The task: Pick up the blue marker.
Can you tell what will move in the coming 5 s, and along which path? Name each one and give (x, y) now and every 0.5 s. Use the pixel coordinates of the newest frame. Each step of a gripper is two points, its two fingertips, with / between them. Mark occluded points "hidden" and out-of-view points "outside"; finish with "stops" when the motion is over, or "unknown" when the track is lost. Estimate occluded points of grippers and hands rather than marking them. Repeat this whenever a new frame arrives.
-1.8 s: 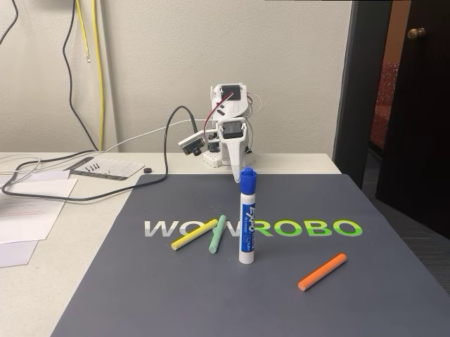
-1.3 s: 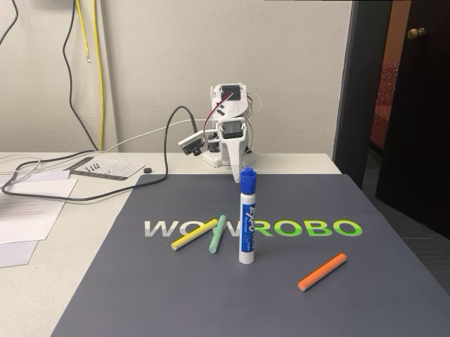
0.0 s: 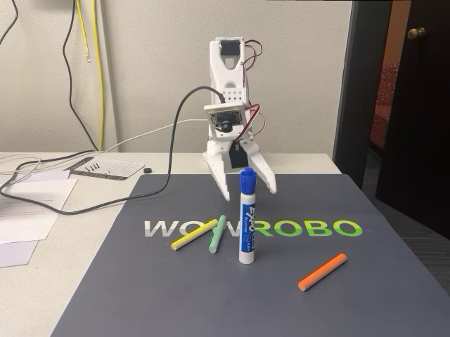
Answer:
blue Expo marker: (247, 216) (247, 216) (247, 216) (246, 218) (242, 221) (265, 219) (304, 211) (310, 210) (300, 212) (287, 215) (273, 219)
gripper: (232, 201)/(264, 196) (230, 208)/(269, 202) (228, 220)/(265, 215) (227, 221)/(237, 220) (231, 207)/(237, 205) (239, 171)/(246, 168) (240, 203)/(293, 198) (302, 189)/(344, 176) (282, 188)/(322, 180) (295, 194)/(335, 188) (297, 193)/(333, 187)

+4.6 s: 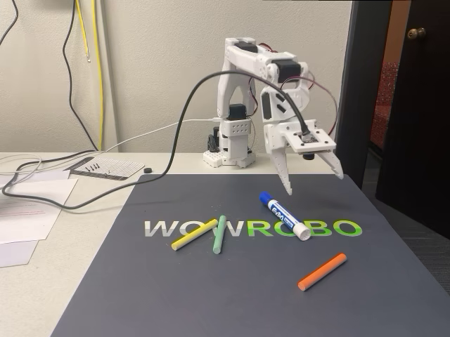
blue Expo marker: (285, 216) (268, 220) (246, 224) (238, 226) (238, 226) (238, 226) (238, 226) (239, 226) (240, 225) (239, 222) (246, 207)
gripper: (296, 192)/(336, 187) (294, 196)/(330, 190) (280, 207)/(314, 202) (242, 211)/(277, 210) (225, 220)/(261, 220) (228, 225)/(263, 225) (230, 237)/(265, 236) (231, 239)/(252, 238) (231, 237)/(240, 236) (232, 235)/(240, 235) (242, 220)/(250, 219)

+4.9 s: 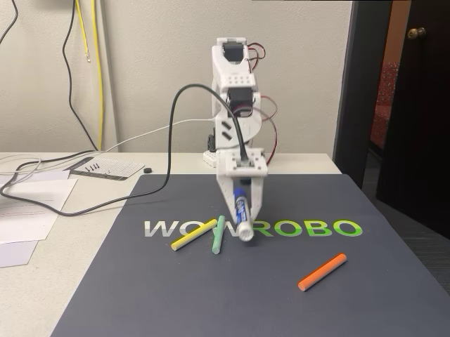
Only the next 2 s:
blue Expo marker: (243, 214) (265, 158) (262, 99) (245, 90) (245, 92)
gripper: (240, 224)/(247, 224) (264, 166)/(271, 164) (258, 108)/(261, 103) (238, 104)/(238, 98) (237, 104)/(238, 97)

